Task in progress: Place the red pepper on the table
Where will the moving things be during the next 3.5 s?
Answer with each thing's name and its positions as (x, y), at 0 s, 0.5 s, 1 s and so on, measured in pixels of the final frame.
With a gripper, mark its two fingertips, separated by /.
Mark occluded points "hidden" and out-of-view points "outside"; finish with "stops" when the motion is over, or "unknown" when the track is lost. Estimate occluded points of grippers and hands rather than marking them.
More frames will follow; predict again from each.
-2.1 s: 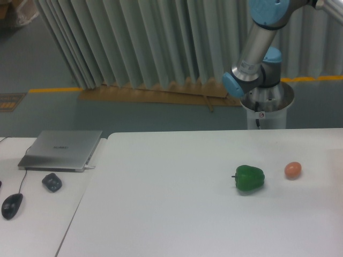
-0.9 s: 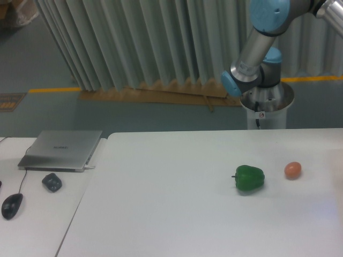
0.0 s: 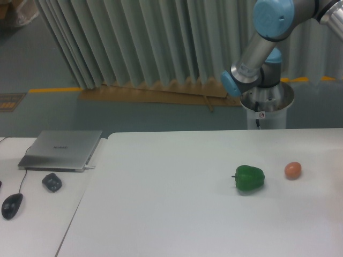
red bell pepper: hidden hidden hidden hidden (274, 208) (274, 212) (278, 215) (279, 215)
gripper: outside outside outside outside (287, 211)/(276, 204) (284, 213)/(271, 202) (290, 210)/(269, 194) (324, 187)/(302, 170)

